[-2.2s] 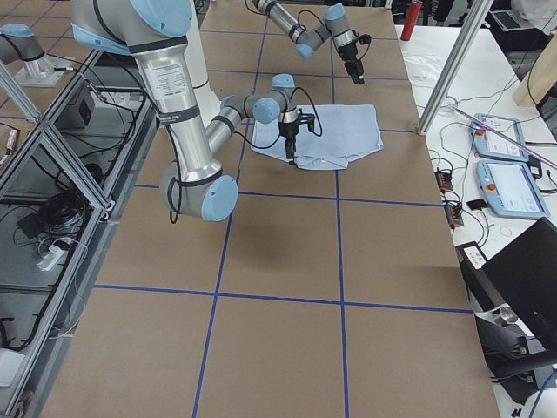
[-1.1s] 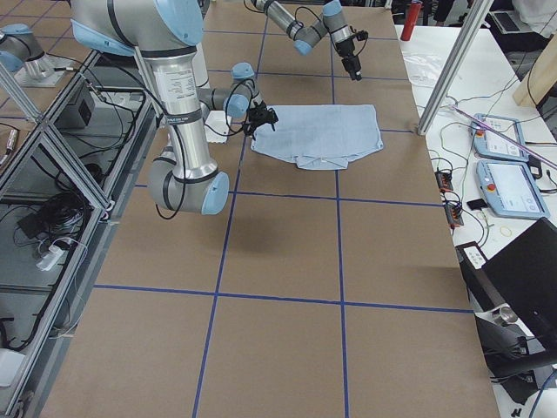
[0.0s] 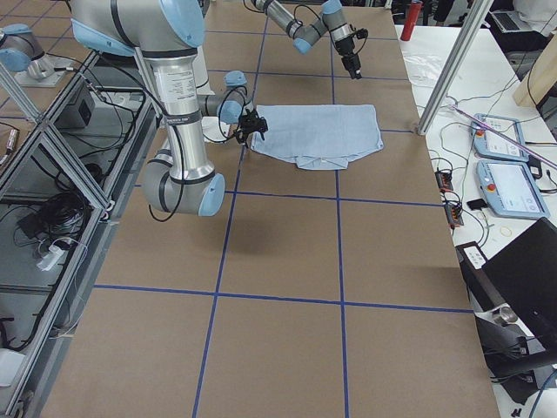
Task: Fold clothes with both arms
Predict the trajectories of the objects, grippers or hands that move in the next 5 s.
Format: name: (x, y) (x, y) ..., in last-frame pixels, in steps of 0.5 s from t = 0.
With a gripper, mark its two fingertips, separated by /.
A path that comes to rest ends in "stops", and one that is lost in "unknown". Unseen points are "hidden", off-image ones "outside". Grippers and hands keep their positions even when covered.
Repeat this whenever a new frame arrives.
robot's left gripper: (354, 79)/(359, 79) (354, 78)/(359, 79) (353, 78)/(357, 78) (349, 76)/(354, 76) (317, 82)/(323, 81) (283, 91)/(288, 92) (262, 100)/(267, 102) (255, 103)/(260, 105) (253, 104)/(257, 106) (253, 106)/(253, 106) (252, 102)/(252, 102)
robot's right gripper: (263, 140)/(247, 147) (259, 144)/(250, 148) (257, 145)/(255, 146) (257, 139)/(257, 139) (251, 138)/(251, 138) (247, 138)/(247, 138) (246, 137)/(246, 137) stops

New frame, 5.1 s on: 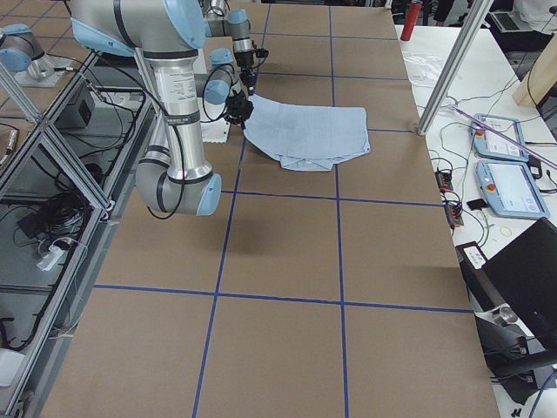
light blue shirt: (306, 133) (315, 133) (323, 132) (329, 133) (335, 133) (337, 132) (340, 130) stops
robot's left gripper: (252, 99)/(252, 99) (273, 80)/(273, 80) (313, 74)/(313, 74) (341, 80)/(341, 80) (359, 94)/(359, 94) (369, 94)/(371, 95) (371, 81)/(379, 83) (361, 59)/(362, 65) (348, 30)/(344, 36) (332, 10)/(326, 17) (328, 5)/(321, 12)
robot's right gripper: (244, 131)/(244, 131) (258, 118)/(258, 118) (298, 112)/(298, 112) (337, 120)/(337, 120) (359, 135)/(358, 135) (377, 142)/(371, 147) (389, 146)/(376, 161) (380, 172)/(374, 191) (358, 198)/(357, 220) (342, 227)/(343, 254) (337, 232)/(338, 260)

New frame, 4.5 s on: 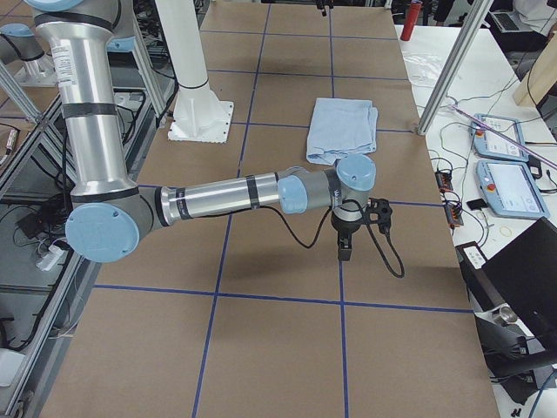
robot's left gripper: (332, 10)/(325, 17) (328, 4)/(321, 12) (329, 2)/(322, 9) (330, 2)/(323, 9) (329, 2)/(322, 9) (329, 1)/(322, 9) (329, 1)/(322, 8) (329, 1)/(322, 9) (328, 3)/(321, 10) (329, 0)/(323, 7) outside/(325, 1)
robot's right gripper: (342, 229)/(342, 256) (336, 233)/(338, 260) (334, 230)/(335, 258) (335, 225)/(337, 252) (334, 221)/(336, 249) (334, 212)/(337, 239) (333, 210)/(337, 237) (333, 210)/(337, 238) (332, 223)/(335, 251) (330, 229)/(332, 256) (330, 229)/(332, 256)

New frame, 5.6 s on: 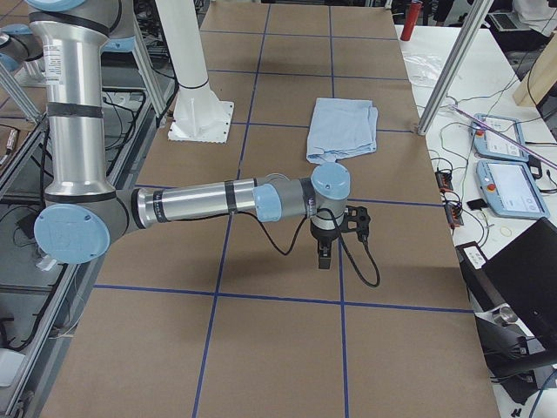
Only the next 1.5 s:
robot's right gripper: (324, 235)/(325, 263) (319, 245)/(318, 273) stops

